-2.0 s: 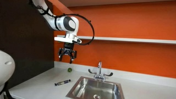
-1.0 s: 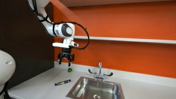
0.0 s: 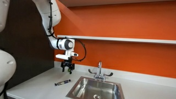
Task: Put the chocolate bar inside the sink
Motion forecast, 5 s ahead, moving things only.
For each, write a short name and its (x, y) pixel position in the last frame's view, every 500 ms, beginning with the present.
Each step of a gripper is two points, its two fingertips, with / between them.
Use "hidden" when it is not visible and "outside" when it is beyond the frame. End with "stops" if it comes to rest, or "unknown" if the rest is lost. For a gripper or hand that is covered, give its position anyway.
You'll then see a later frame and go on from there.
gripper: (71, 74)/(64, 72) (70, 77)/(63, 75) (68, 79)/(61, 77) (67, 82)/(60, 80) (67, 82)/(60, 80) (66, 84)/(59, 81) (64, 84)/(59, 81) (63, 83)/(59, 79) (63, 83)/(60, 79) (64, 83)/(61, 79) (65, 84)/(62, 80)

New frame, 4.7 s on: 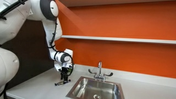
wrapped chocolate bar: (63, 82) (63, 82) (63, 82) (63, 83) (63, 83) (64, 83) (66, 82) (69, 83) (73, 85) (77, 87) (81, 89)
gripper: (65, 84)/(62, 80) (65, 85)/(63, 81) (66, 85)/(63, 81) (65, 84)/(63, 83) (65, 84)/(64, 83) (66, 84)/(65, 82) (68, 83)/(66, 81) (72, 84)/(69, 83) (74, 85)/(72, 84) (79, 88)/(77, 87) (85, 90)/(82, 89)

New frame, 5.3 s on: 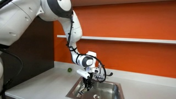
wrapped chocolate bar: (84, 91) (87, 92) (88, 95) (87, 97) stops
gripper: (88, 91)/(86, 89) (90, 93)/(88, 91) (89, 96)/(87, 94) (89, 98)/(86, 96) (90, 98)/(85, 95) (92, 97)/(85, 93) (92, 95)/(86, 91) (90, 93)/(84, 89) (89, 89)/(82, 86) (86, 88)/(79, 85) (80, 87)/(73, 84)

